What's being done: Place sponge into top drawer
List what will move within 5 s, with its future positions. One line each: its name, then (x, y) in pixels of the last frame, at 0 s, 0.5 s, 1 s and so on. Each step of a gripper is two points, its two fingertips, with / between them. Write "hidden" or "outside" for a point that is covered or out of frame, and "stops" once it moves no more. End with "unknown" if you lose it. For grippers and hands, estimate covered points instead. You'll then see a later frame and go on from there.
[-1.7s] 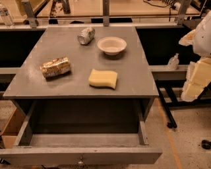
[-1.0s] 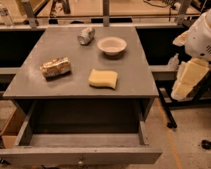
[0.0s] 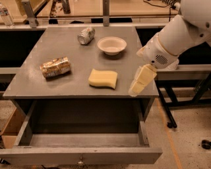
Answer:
yellow sponge: (103, 79) (103, 79) (103, 79) (103, 79) (103, 79) (103, 79) (102, 78) (101, 78) (102, 75) (105, 71) (108, 68)
robot gripper: (133, 94)/(137, 53) (131, 94)/(136, 54) (126, 92)/(134, 55) (120, 90)/(129, 57) (114, 92)/(123, 59) (111, 91)/(120, 60) (109, 89)/(117, 64) (109, 86)/(114, 68) (110, 83)/(114, 69) (114, 78)/(117, 67) (117, 75)/(120, 64)

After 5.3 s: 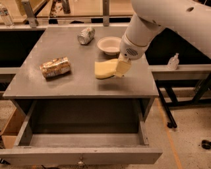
yellow sponge: (109, 68) (106, 78) (105, 86) (104, 94) (104, 103) (105, 109) (105, 115) (102, 118) (96, 120) (94, 120) (92, 121)
robot gripper: (118, 75)/(121, 64) (116, 85)/(119, 73) (115, 94)/(118, 81) (114, 104)/(117, 90) (114, 114)/(117, 99) (115, 119)/(118, 105) (115, 125)/(118, 111) (111, 129)/(114, 116) (104, 130)/(107, 118) (101, 130)/(105, 119) (98, 132)/(102, 120)

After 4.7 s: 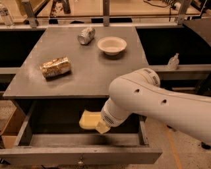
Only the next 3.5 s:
yellow sponge: (93, 120) (91, 121) (90, 121) (91, 122) (91, 128) (92, 133) (92, 135) (92, 135)
robot gripper: (100, 131)/(104, 119) (97, 132)/(102, 120) (96, 132)/(101, 120) (95, 133)/(100, 119) (92, 137)/(101, 117) (89, 141)/(102, 114) (91, 142)/(104, 111) (95, 142)/(108, 109)

